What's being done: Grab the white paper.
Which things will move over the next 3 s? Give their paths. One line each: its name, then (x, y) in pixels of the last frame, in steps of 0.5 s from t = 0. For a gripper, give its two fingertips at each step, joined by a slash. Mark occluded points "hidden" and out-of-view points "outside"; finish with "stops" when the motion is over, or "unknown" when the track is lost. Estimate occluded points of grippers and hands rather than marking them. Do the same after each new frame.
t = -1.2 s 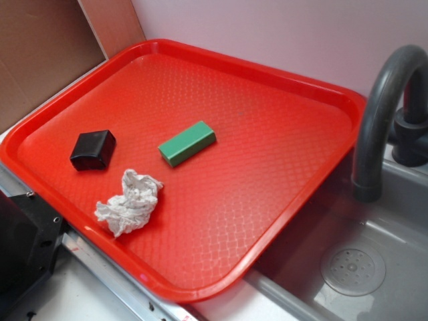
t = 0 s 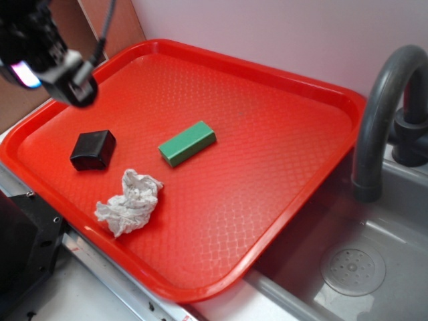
crumpled white paper: (130, 204) (128, 205) (126, 205) (123, 205) (116, 191) (102, 157) (94, 137)
robot's right gripper: (44, 85)/(83, 99) (91, 144)/(125, 164) (132, 175)/(164, 200) (148, 198)/(175, 225) (151, 206)/(166, 220) (147, 201)/(156, 210) (115, 81)/(123, 86)

